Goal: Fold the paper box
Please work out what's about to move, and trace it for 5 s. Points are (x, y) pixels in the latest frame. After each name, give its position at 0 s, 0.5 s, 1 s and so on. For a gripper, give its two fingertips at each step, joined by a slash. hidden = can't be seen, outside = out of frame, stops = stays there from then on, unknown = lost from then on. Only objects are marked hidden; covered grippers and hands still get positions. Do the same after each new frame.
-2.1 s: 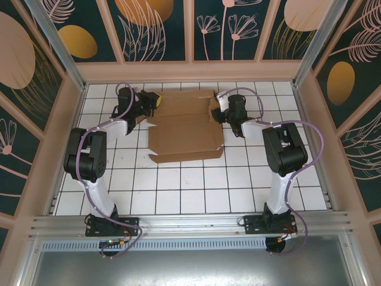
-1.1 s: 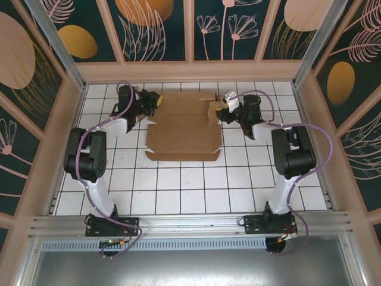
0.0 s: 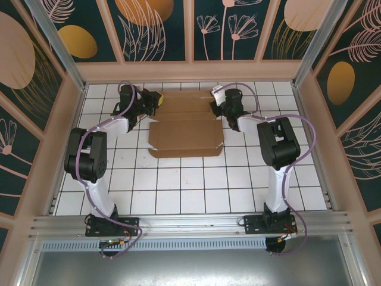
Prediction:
brown cardboard box: (185, 124) (186, 123) (188, 123) (189, 127) (189, 127) (189, 127) (189, 129) (190, 130) (191, 130) (192, 132) (192, 134)
robot's left gripper: (162, 96)/(162, 96) (162, 96)/(162, 96) (163, 98)/(163, 98) (165, 101)/(165, 101) (165, 101)/(165, 101) (166, 101)/(166, 101) (166, 103)/(166, 103) (167, 105)/(167, 104) (171, 112)/(172, 103) (150, 122)/(153, 111) (133, 101)/(140, 93)
robot's right gripper: (213, 101)/(216, 99) (215, 96)/(216, 96) (214, 99)/(221, 98) (219, 109)/(230, 107) (218, 106)/(229, 102) (216, 104)/(219, 103) (217, 108)/(220, 107) (219, 108)/(220, 108) (220, 109)/(221, 109) (222, 110)/(223, 110) (223, 111)/(224, 111)

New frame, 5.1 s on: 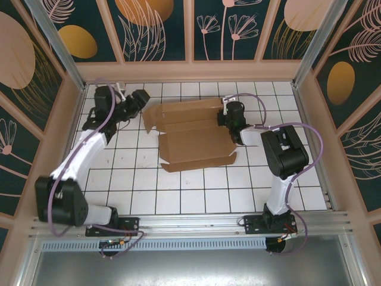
brown cardboard box: (192, 135) (192, 136) (192, 135) (191, 134) (190, 133) (188, 130) (187, 127) (185, 125) stops
robot's left gripper: (143, 103)/(149, 95) (159, 105)/(164, 97) (156, 107)/(162, 100) (166, 111)/(170, 105) (166, 106)/(170, 101) (155, 104)/(159, 102) (168, 123)/(168, 123) (157, 121)/(157, 121) (151, 107)/(151, 107) (144, 113)/(144, 113) (152, 116)/(152, 115)
robot's right gripper: (223, 111)/(224, 110) (221, 111)/(223, 110) (221, 111)/(223, 110) (221, 111)/(222, 110) (220, 111)/(221, 111) (220, 109)/(221, 109) (219, 108)/(220, 108) (218, 108)/(219, 108) (218, 108)/(218, 108) stops

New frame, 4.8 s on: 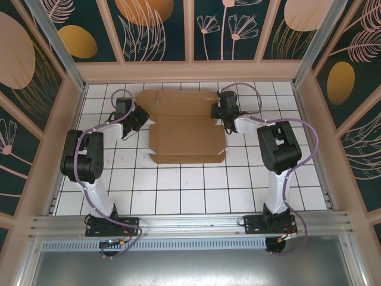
robot's left gripper: (147, 116)/(147, 116) (158, 120)/(159, 119) (157, 120)/(157, 119) (137, 114)/(139, 113) (136, 108)/(141, 105) (144, 103)/(150, 102) (147, 101)/(155, 102) (137, 98)/(145, 98) (136, 99)/(143, 98) (141, 100)/(148, 100) (148, 98)/(155, 99)

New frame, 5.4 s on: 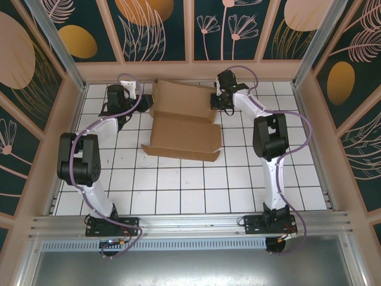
brown cardboard box: (184, 121) (184, 124) (184, 126) (184, 130) (185, 133) (185, 133) (183, 133) (180, 134) (181, 134) (184, 134) (187, 135)
robot's left gripper: (144, 97)/(152, 97) (139, 97)/(147, 96) (146, 98)/(153, 98) (149, 101)/(157, 101) (149, 104)/(158, 105) (149, 106)/(158, 107) (155, 107)/(155, 108) (151, 107)/(152, 107) (148, 108)/(152, 107) (148, 111)/(159, 111) (147, 112)/(157, 111)
robot's right gripper: (214, 106)/(215, 106) (216, 112)/(217, 112) (216, 113)/(217, 113) (214, 117)/(215, 117) (217, 116)/(218, 116) (217, 115)/(218, 115) (216, 115)/(217, 115) (213, 113)/(214, 113) (214, 114)/(215, 114) (216, 111)/(219, 111) (213, 110)/(224, 109)

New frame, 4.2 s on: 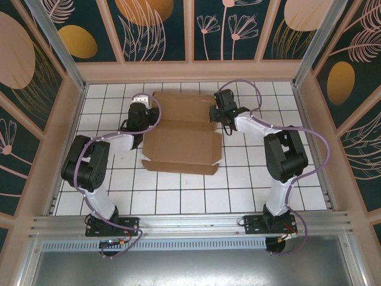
brown cardboard box: (183, 133) (185, 135) (188, 136) (188, 136) (188, 136) (187, 137) (186, 138) (186, 138) (186, 136) (198, 112) (198, 123)
robot's left gripper: (147, 109)/(156, 109) (148, 113)/(158, 113) (145, 104)/(155, 104) (148, 98)/(157, 96) (152, 107)/(158, 105) (153, 110)/(157, 108) (148, 101)/(156, 98) (138, 97)/(146, 93) (140, 102)/(148, 99) (138, 98)/(146, 95) (130, 92)/(138, 89)
robot's right gripper: (216, 113)/(217, 113) (215, 109)/(222, 108) (212, 111)/(225, 109) (214, 101)/(228, 99) (214, 102)/(223, 101) (213, 109)/(223, 108) (217, 103)/(230, 103) (184, 109)/(198, 96) (185, 106)/(194, 96) (213, 106)/(224, 105) (198, 135)/(210, 141)

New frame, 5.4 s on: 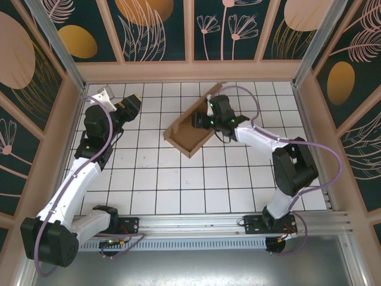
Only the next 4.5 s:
brown cardboard box: (195, 121) (190, 113) (192, 115) (193, 114) (191, 112) (191, 111) (191, 111) (193, 112) stops
robot's left gripper: (128, 100)/(136, 95) (134, 109)/(141, 104) (147, 120)/(155, 116) (155, 127)/(165, 125) (151, 121)/(156, 119) (153, 105)/(156, 105) (156, 104)/(158, 104) (160, 102)/(161, 103) (162, 101)/(162, 101) (161, 100)/(165, 101)
robot's right gripper: (194, 120)/(206, 120) (179, 103)/(192, 100) (195, 98)/(208, 96) (190, 97)/(202, 94) (203, 102)/(216, 99) (220, 120)/(227, 120) (216, 131)/(228, 129) (227, 98)/(238, 94) (225, 92)/(228, 90) (225, 94)/(225, 94)

